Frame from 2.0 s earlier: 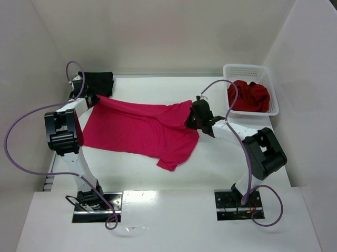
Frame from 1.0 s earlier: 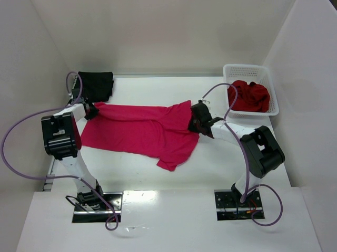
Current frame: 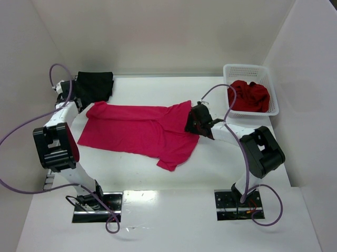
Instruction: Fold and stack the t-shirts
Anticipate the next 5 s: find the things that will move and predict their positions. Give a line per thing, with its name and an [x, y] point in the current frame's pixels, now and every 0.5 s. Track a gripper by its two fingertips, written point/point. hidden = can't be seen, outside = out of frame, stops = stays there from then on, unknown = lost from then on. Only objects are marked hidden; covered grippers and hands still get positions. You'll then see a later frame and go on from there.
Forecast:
crimson pink t-shirt: [143, 132] [143, 132] [143, 132] [143, 132] [146, 130] [156, 126] [165, 123] stops
robot's left gripper: [76, 114]/[88, 102] [82, 107]/[95, 98] [84, 104]/[97, 97] [83, 104]/[97, 97] [83, 104]/[97, 97] [84, 104]/[97, 97] [91, 102]/[104, 97] [112, 98]/[124, 96] [113, 101]/[124, 98] [115, 102]/[120, 99] [115, 99]/[116, 99]
robot's right gripper: [185, 128]/[193, 130] [188, 110]/[204, 114] [187, 113]/[200, 115] [187, 115]/[194, 116] [192, 113]/[192, 113] [201, 107]/[201, 107] [213, 104]/[213, 104] [210, 106]/[210, 106] stops

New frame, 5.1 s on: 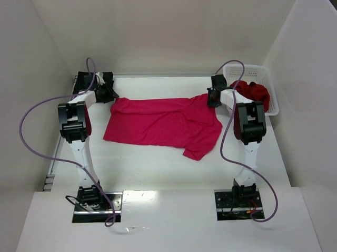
robot's left gripper: [114, 99]/[119, 97] [114, 101]/[118, 99] [115, 103]/[117, 102] [118, 102]/[118, 102] [109, 98]/[109, 98] [104, 99]/[111, 95] [102, 89]/[113, 85] [101, 113]/[113, 109] [101, 122]/[113, 117] stops
robot's right gripper: [210, 107]/[210, 107] [210, 107]/[210, 107] [210, 107]/[210, 107] [210, 107]/[210, 107] [209, 107]/[210, 107] [205, 106]/[211, 107] [199, 96]/[214, 98] [194, 119]/[209, 122] [188, 138]/[201, 140] [187, 156]/[200, 158] [191, 154]/[200, 156]

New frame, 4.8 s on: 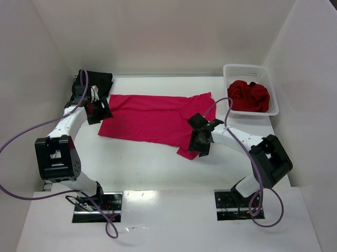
robot's left gripper: [101, 122]/[113, 117] [100, 122]/[113, 118] [101, 122]/[113, 117] [101, 122]/[113, 117] [103, 123]/[115, 118] [103, 126]/[115, 121] [101, 136]/[113, 131] [103, 141]/[114, 137] [107, 140]/[109, 139] stops
robot's right gripper: [191, 153]/[199, 156] [192, 154]/[193, 154] [197, 147]/[197, 147] [202, 146]/[209, 147] [192, 148]/[210, 150] [191, 150]/[207, 155] [190, 150]/[206, 156] [190, 151]/[207, 156] [190, 152]/[207, 156] [194, 152]/[210, 159] [200, 153]/[213, 160]

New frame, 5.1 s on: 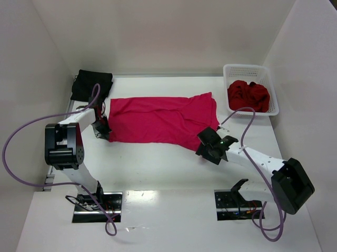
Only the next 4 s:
crimson pink t-shirt: [163, 120] [163, 120] [163, 119] [164, 115] [165, 112] stops
robot's left gripper: [109, 139]/[109, 139] [109, 139]/[109, 139] [110, 139]/[110, 139] [106, 122]/[106, 122] [108, 110]/[108, 110] [111, 109]/[111, 109] [110, 107]/[110, 107] [104, 106]/[113, 103] [102, 99]/[113, 94]
robot's right gripper: [200, 154]/[211, 160] [199, 152]/[208, 156] [203, 147]/[203, 147] [206, 132]/[206, 132] [207, 115]/[208, 115] [207, 115]/[207, 115] [203, 107]/[206, 108] [194, 103]/[207, 106] [185, 112]/[196, 115]

